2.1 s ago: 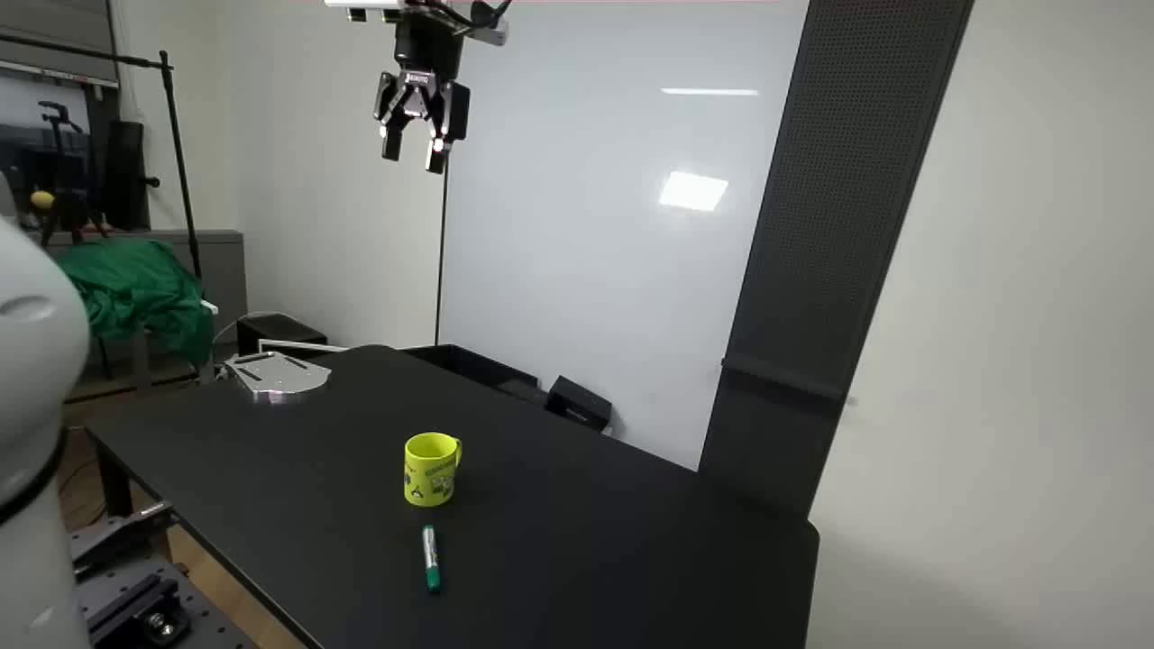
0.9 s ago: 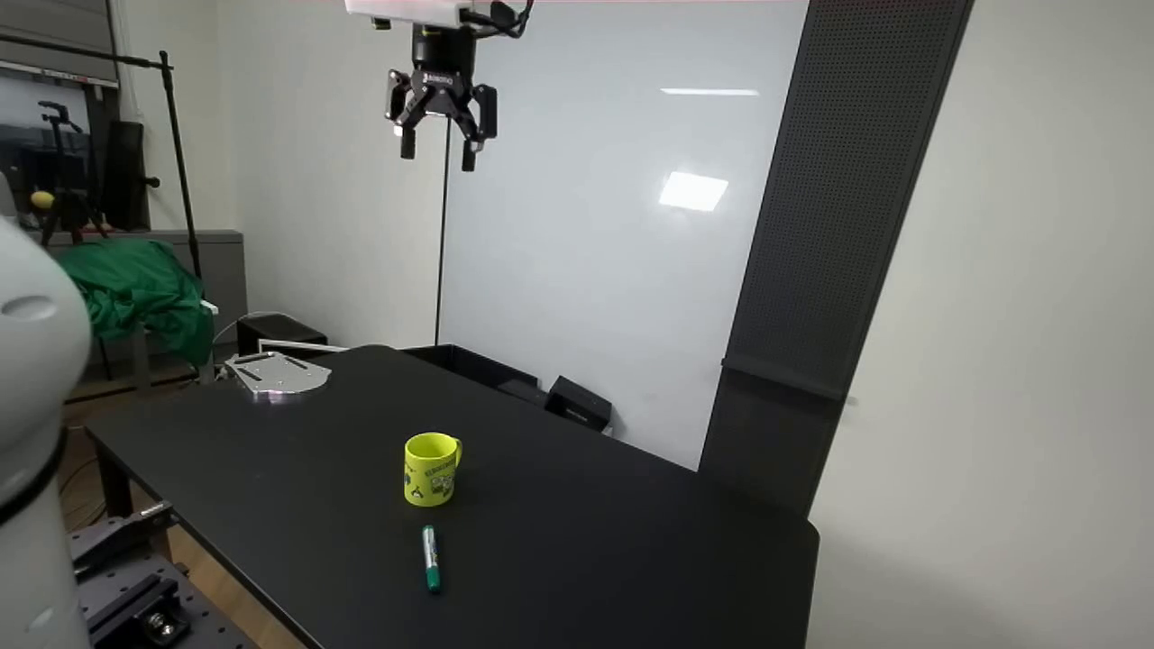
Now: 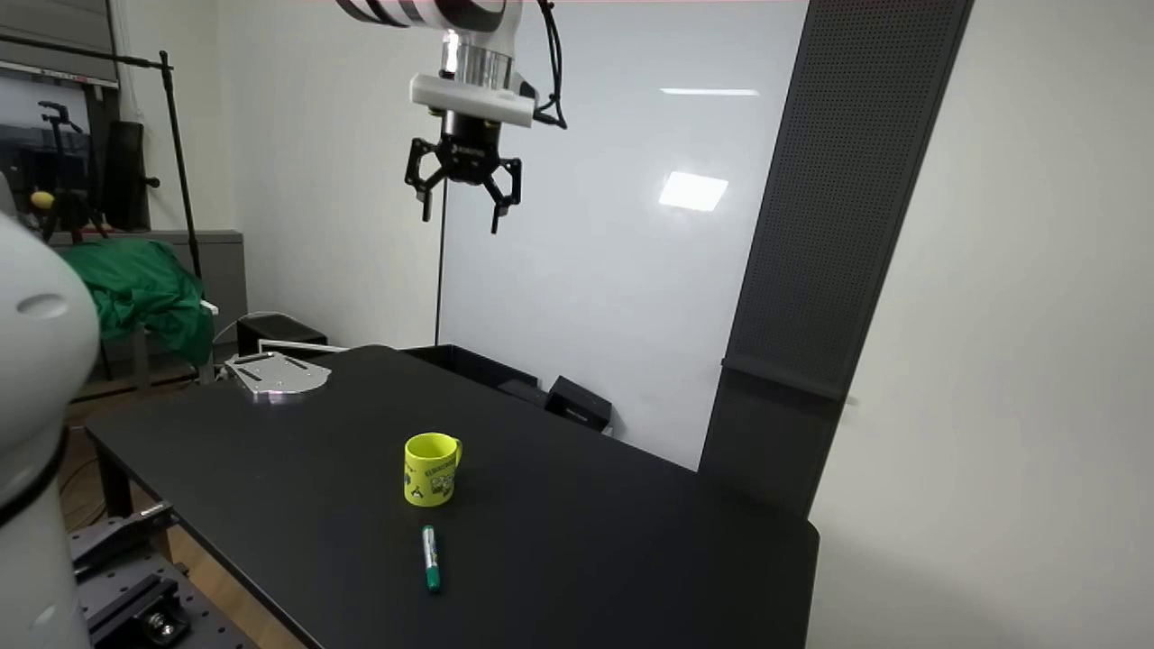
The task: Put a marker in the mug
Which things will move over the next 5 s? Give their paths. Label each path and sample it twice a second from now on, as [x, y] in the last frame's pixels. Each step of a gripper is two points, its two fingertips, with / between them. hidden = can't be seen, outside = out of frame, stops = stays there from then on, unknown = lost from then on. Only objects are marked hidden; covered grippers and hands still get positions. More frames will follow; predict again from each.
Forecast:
gripper: [492, 230]/[430, 220] [491, 248]/[430, 237] [491, 249]/[430, 239] [491, 283]/[431, 273] [471, 348]/[410, 342] [446, 394]/[383, 393] [453, 419]/[392, 424] [461, 435]/[400, 439] [461, 437]/[400, 442] [468, 462]/[410, 471] [469, 506]/[410, 518]

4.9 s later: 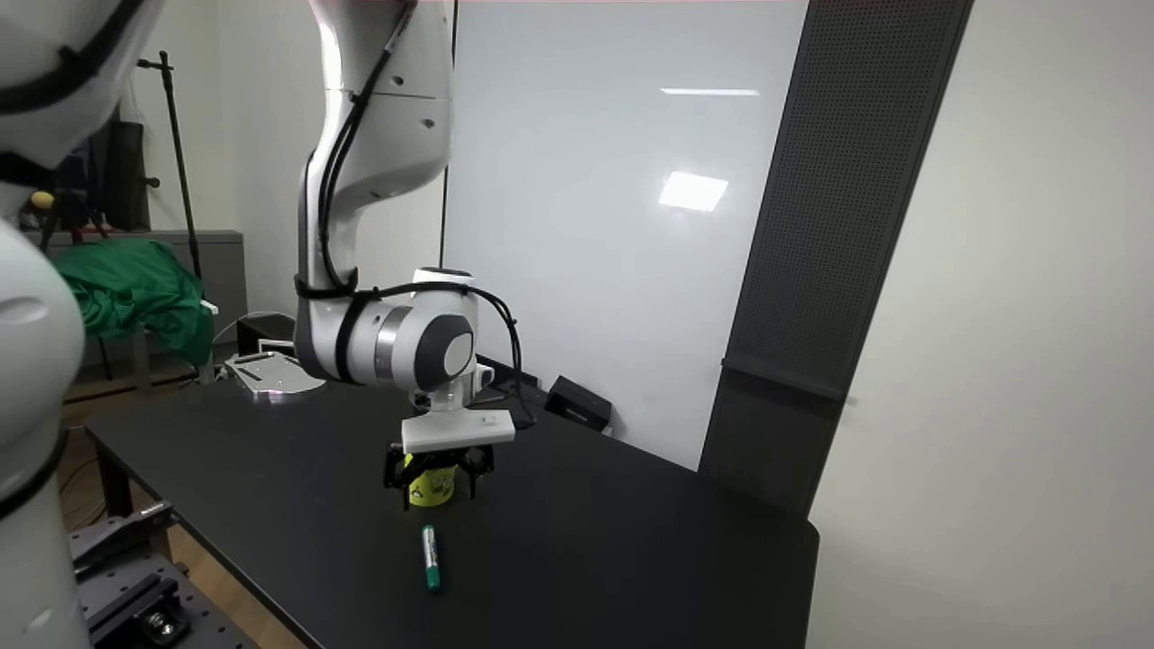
green and silver marker: [431, 559] [431, 559] [433, 559] [445, 558] [456, 550] [454, 500] [452, 450] [449, 410] [443, 414] [436, 418] [430, 424]
gripper: [469, 494]/[411, 505] [467, 532]/[408, 544] [454, 551]/[411, 561] [450, 553]/[434, 557] [468, 552]/[451, 555] [472, 492]/[455, 495] [460, 443]/[444, 444] [459, 405]/[445, 406] [453, 407]/[440, 407] [450, 412]/[437, 411] [439, 419]/[426, 418]

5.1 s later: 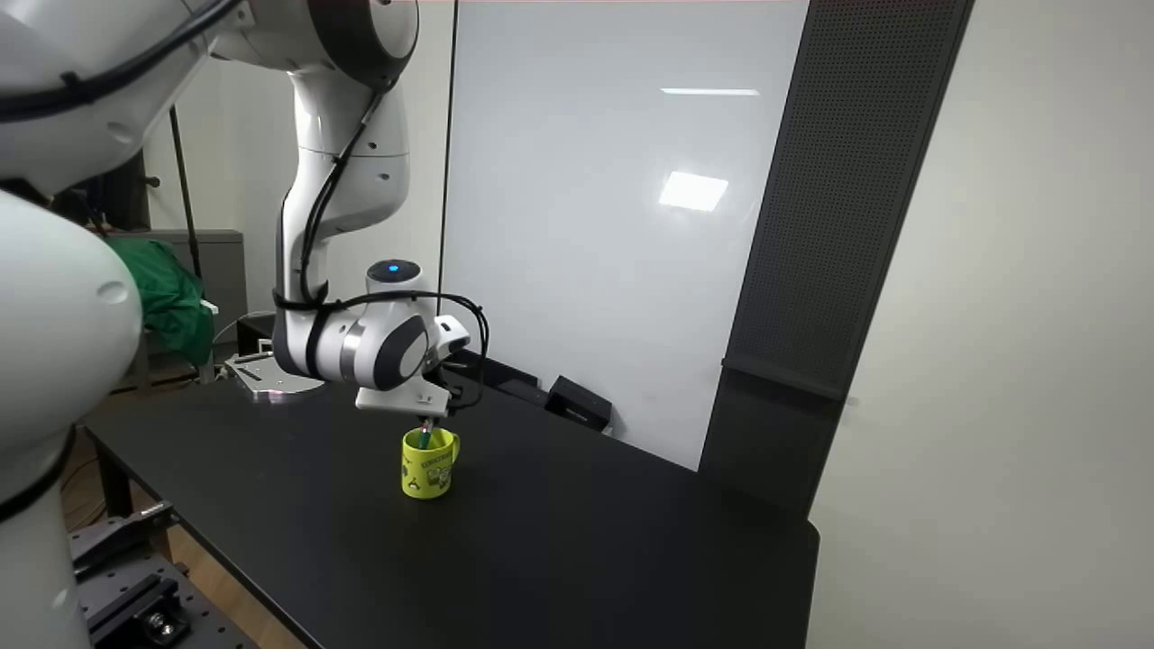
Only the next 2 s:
green and silver marker: [429, 425] [429, 447] stops
gripper: [438, 420]/[426, 419] [445, 424]/[420, 422] [465, 422]/[420, 418] [469, 406]/[422, 401] [457, 400]/[408, 389]

